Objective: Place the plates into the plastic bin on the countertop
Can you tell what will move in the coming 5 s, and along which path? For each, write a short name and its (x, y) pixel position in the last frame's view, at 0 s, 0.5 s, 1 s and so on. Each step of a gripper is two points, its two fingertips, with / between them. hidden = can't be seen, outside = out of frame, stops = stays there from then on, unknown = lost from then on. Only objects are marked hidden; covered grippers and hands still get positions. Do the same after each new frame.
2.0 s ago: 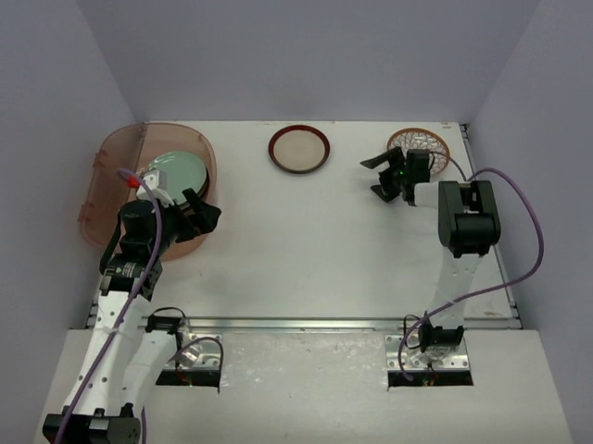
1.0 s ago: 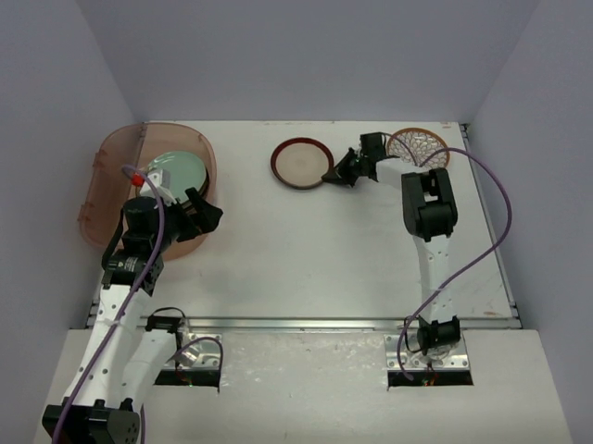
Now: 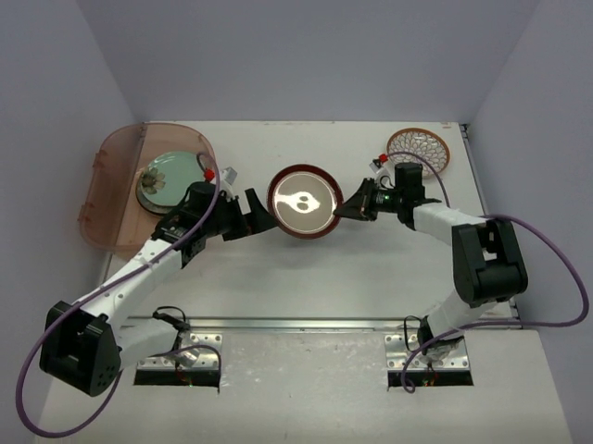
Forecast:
red-rimmed cream plate: (305, 201) (301, 212) (298, 214) (202, 164) (164, 179) (162, 176) (170, 174) stops
robot's left gripper: (253, 227)/(277, 223) (266, 213)/(282, 210) (278, 206)/(281, 206) (210, 172)/(212, 170) (142, 186)/(142, 183) (143, 184)/(145, 173) (152, 190)/(164, 163) (148, 193)/(166, 169) (133, 175)/(158, 150) (181, 213)/(211, 207) (182, 212)/(213, 206)
robot's right gripper: (335, 212)/(335, 212) (333, 220)/(333, 220) (330, 221)/(332, 222) (345, 210)/(353, 219) (347, 217)/(356, 226) (347, 218)/(354, 226) (347, 218)/(354, 226) (347, 218)/(354, 226) (366, 202)/(375, 219) (409, 192)/(413, 216) (426, 164)/(427, 178)

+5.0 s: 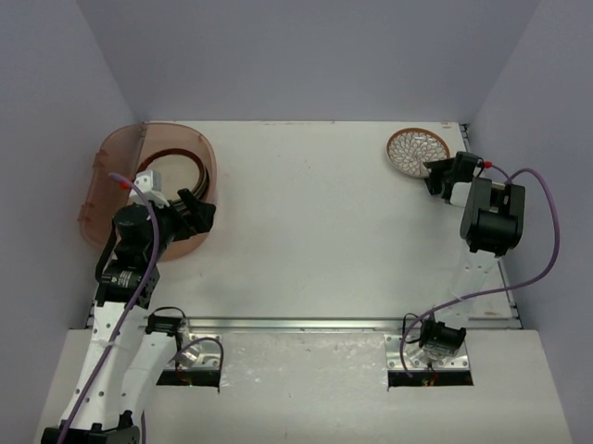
orange-rimmed floral patterned plate: (418, 153) (406, 168) (340, 209) (304, 226) (249, 197) (168, 155) (164, 172) stops
robot's left gripper: (182, 212)/(213, 206) (188, 214)/(219, 208) (249, 200)/(277, 200) (272, 204)/(283, 204) (274, 204)/(275, 204) (131, 162)/(131, 162) (138, 180)/(139, 179) (133, 188)/(142, 165) (130, 184)/(143, 157) (121, 170)/(143, 144) (149, 198)/(188, 190)
robot's right gripper: (426, 164)/(427, 178) (419, 184)/(419, 184) (364, 216)/(364, 216) (326, 222)/(327, 222) (321, 212)/(328, 214) (349, 226)/(361, 237) (349, 228)/(356, 235) (349, 230)/(355, 236) (349, 231)/(355, 237) (345, 228)/(359, 232) (398, 208)/(435, 205)

